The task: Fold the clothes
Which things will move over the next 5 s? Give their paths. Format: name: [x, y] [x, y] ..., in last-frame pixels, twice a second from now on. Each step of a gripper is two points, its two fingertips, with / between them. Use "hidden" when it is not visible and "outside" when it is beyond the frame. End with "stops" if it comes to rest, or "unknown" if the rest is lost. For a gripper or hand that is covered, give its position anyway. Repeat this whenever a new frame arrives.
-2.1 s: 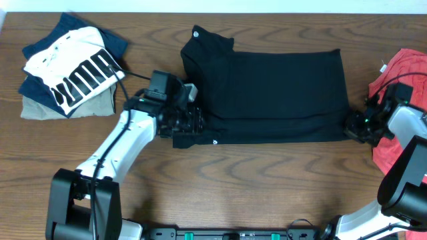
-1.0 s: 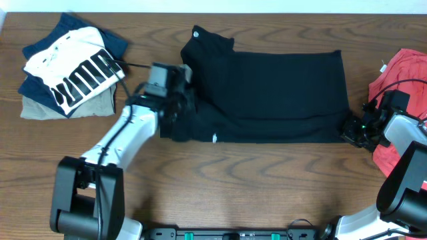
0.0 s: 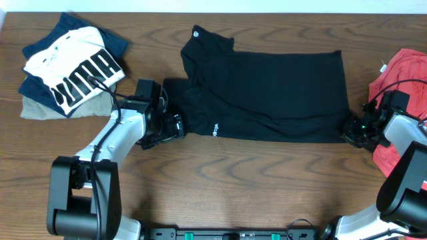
black polo shirt: [256, 95] [256, 95] [256, 95] [256, 95] [255, 95] [254, 96] [254, 96] [254, 96] [254, 96] [249, 102] [242, 113]
left gripper: [177, 137]/[183, 128] [173, 136]/[175, 131] [171, 136]/[173, 131] [165, 136]/[167, 131] [161, 136]/[162, 131] [155, 137]/[157, 131] [148, 140]/[151, 132] [154, 140]/[160, 131] [159, 137]/[163, 131] [154, 143]/[157, 139] [145, 157]/[147, 153]

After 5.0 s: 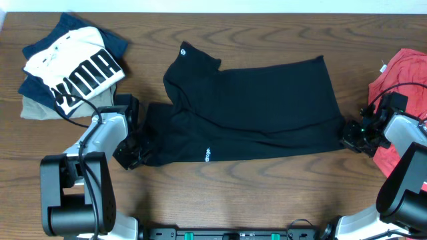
black polo shirt: [242, 113] [244, 115] [244, 115] [244, 115] [244, 115] [244, 115] [244, 115] [244, 119] [245, 125] [245, 131] [246, 134]
left gripper: [145, 157]/[147, 153] [149, 147]/[155, 137] [165, 146]/[173, 137] [174, 146]/[182, 138] [175, 146]/[183, 139] [175, 146]/[183, 139] [175, 146]/[183, 139] [177, 134]/[183, 125] [180, 114]/[184, 101] [183, 95]/[184, 77] [184, 88]/[184, 70]
right gripper: [343, 137]/[344, 141] [348, 134]/[349, 142] [348, 125]/[351, 137] [343, 126]/[347, 138] [344, 124]/[348, 136] [342, 126]/[346, 137] [340, 127]/[345, 138] [339, 126]/[343, 138] [338, 123]/[341, 136] [338, 120]/[339, 134] [334, 119]/[335, 134]

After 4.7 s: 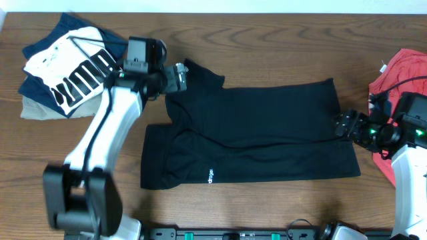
black polo shirt: [246, 134] [246, 134] [246, 134] [246, 134] [246, 135] [246, 135] [246, 135] [246, 135] [246, 137] [246, 144] [246, 152]
left gripper: [184, 87]/[184, 68] [183, 89]/[183, 72] [183, 91]/[183, 77] [183, 94]/[184, 86] [184, 98]/[186, 93] [183, 94]/[184, 89] [182, 96]/[183, 91] [182, 96]/[183, 91] [183, 98]/[184, 93] [177, 113]/[179, 109] [169, 127]/[171, 123]
right gripper: [338, 119]/[338, 133] [331, 119]/[333, 134] [327, 117]/[330, 132] [336, 102]/[336, 117] [335, 88]/[334, 101] [320, 83]/[320, 97] [323, 87]/[322, 98] [322, 91]/[321, 97] [336, 98]/[335, 103] [340, 116]/[340, 120] [346, 131]/[346, 135]

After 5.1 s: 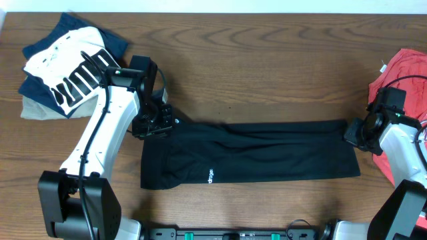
left gripper: [167, 129]/[170, 125] [163, 146]/[166, 142] [160, 161]/[170, 156] [165, 152]/[176, 145] [167, 148]/[177, 142] stops
right gripper: [347, 133]/[347, 137] [349, 144]/[349, 149] [347, 143]/[348, 155] [343, 142]/[344, 156] [337, 143]/[337, 157] [338, 150]/[338, 155] [341, 142]/[342, 147] [312, 134]/[314, 138] [283, 139]/[286, 143] [278, 141]/[281, 145] [272, 148]/[275, 153]

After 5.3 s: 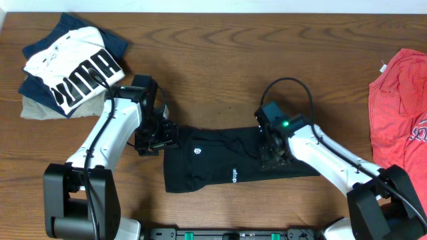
black polo shirt: [238, 156] [238, 156] [238, 156] [238, 156] [238, 156] [240, 155] [242, 155] [222, 151] [209, 147] [219, 146] [231, 149]
left gripper: [167, 149]/[177, 142] [167, 149]/[177, 142] [167, 149]/[177, 142] [167, 149]/[177, 142] [178, 155]/[181, 139] [189, 161]/[189, 143] [182, 159]/[183, 152] [158, 148]/[159, 144] [157, 134]/[158, 129] [204, 132]/[205, 127] [238, 142]/[242, 135]
right gripper: [262, 161]/[267, 165] [265, 161]/[271, 166] [263, 163]/[270, 168] [264, 161]/[272, 167] [275, 148]/[279, 158] [278, 145]/[281, 156] [278, 145]/[281, 156] [283, 143]/[286, 154] [292, 141]/[294, 152] [298, 139]/[300, 150] [295, 137]/[297, 149]

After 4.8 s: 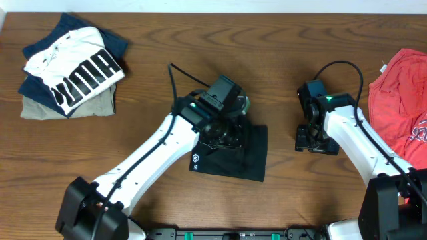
black polo shirt: [230, 149] [233, 149] [233, 149] [234, 148] [238, 145] [242, 142] [242, 142] [243, 141] [255, 137] stops
left gripper: [237, 144]/[240, 140] [239, 139]/[246, 129] [178, 116]/[183, 109] [179, 122]/[183, 116] [179, 122]/[183, 116] [187, 123]/[191, 116] [209, 127]/[211, 116] [216, 135]/[216, 129] [216, 137]/[216, 131] [214, 135]/[216, 125] [216, 125]/[219, 115]
right gripper: [298, 139]/[300, 150] [291, 132]/[292, 148] [269, 131]/[271, 142] [272, 129]/[274, 134] [279, 125]/[280, 130] [282, 130]/[283, 138] [276, 137]/[278, 151] [278, 143]/[279, 151] [297, 139]/[298, 144] [295, 138]/[295, 149] [283, 141]/[284, 156]

